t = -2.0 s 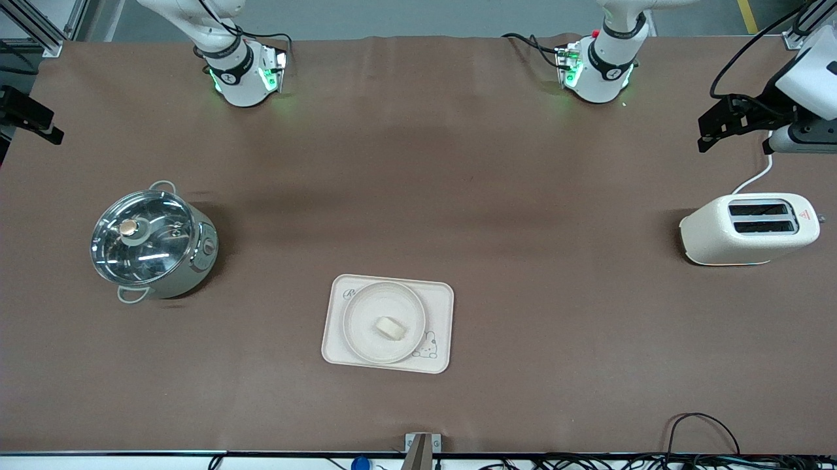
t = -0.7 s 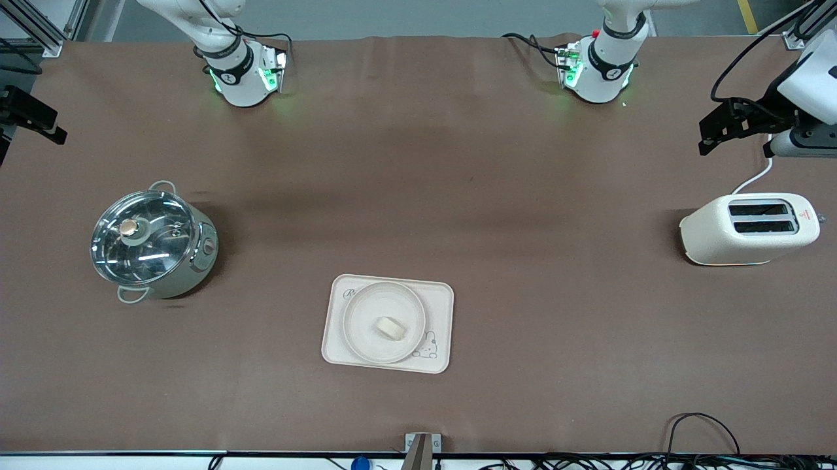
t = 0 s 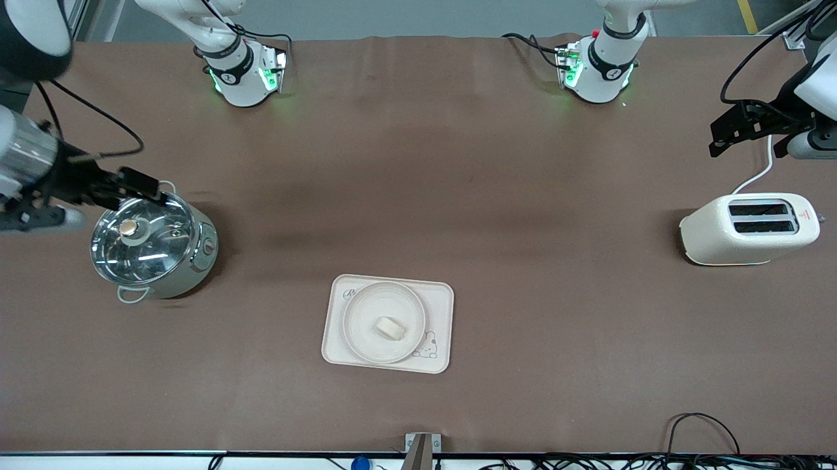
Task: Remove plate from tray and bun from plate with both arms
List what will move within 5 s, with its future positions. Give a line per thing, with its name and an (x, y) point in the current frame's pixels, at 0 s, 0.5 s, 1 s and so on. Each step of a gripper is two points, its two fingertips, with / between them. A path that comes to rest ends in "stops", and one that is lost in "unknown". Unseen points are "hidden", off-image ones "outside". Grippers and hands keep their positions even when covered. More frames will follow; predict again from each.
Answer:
round white plate: (385, 321) (385, 321) (385, 321) (385, 321) (385, 321) (385, 321) (385, 321) (385, 321) (387, 318) (391, 313) (390, 287)
small pale bun: (390, 328) (390, 328) (390, 328) (390, 328) (390, 328) (390, 328) (390, 328) (390, 328) (393, 324) (398, 318) (397, 294)
robot's right gripper: (120, 206)/(163, 201) (211, 261)/(247, 260) (259, 285)/(289, 287) (320, 296)/(349, 299) (326, 306)/(352, 311) (335, 313)/(350, 316) (342, 312)/(351, 313) (345, 311)/(351, 313) (351, 312)/(352, 312) (351, 315)/(352, 315) (345, 280)/(347, 280)

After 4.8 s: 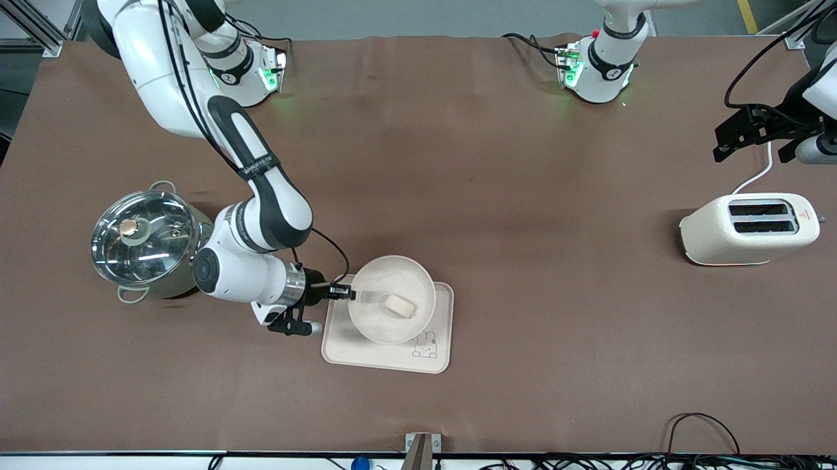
round white plate: (391, 299) (387, 265) (387, 240) (395, 231) stops
small pale bun: (399, 305) (394, 272) (394, 247) (403, 237) (403, 236) (403, 236) hidden hidden hidden hidden hidden
robot's left gripper: (718, 157)/(778, 158) (707, 160)/(766, 162) (671, 192)/(725, 196) (597, 225)/(644, 231) (517, 244)/(560, 242) (453, 241)/(492, 233) (405, 242)/(436, 224) (401, 239)/(423, 216) (400, 246)/(415, 223) (402, 242)/(410, 230) (402, 239)/(406, 234)
robot's right gripper: (352, 294)/(353, 294) (341, 256)/(342, 256) (353, 238)/(354, 237) (358, 231)/(360, 231) (348, 230)/(365, 228) (315, 235)/(345, 232) (204, 243)/(244, 240) (72, 236)/(123, 234) outside/(54, 185) outside/(33, 149) outside/(45, 142)

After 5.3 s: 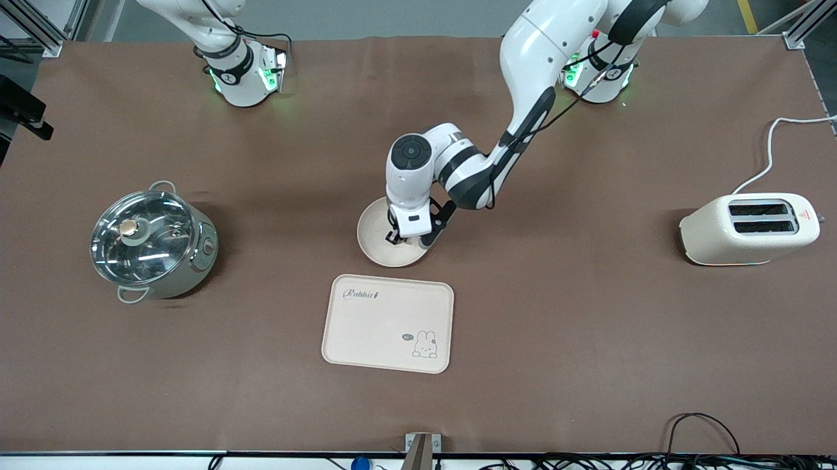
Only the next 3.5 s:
small pale bun: (403, 236) (480, 263) (558, 290) (585, 303) (593, 308) stops
robot's left gripper: (401, 238)/(405, 233) (472, 267)/(476, 261) (569, 300)/(574, 294) (591, 309)/(596, 303) (586, 322)/(605, 298) (602, 330)/(628, 303) (659, 305)/(701, 286) (714, 221)/(770, 216)
robot's right gripper: outside/(48, 135) outside/(51, 135) outside/(57, 135) (16, 162)/(75, 163) (13, 161)/(71, 164) (15, 160)/(70, 163) (23, 157)/(76, 160) (26, 157)/(79, 159)

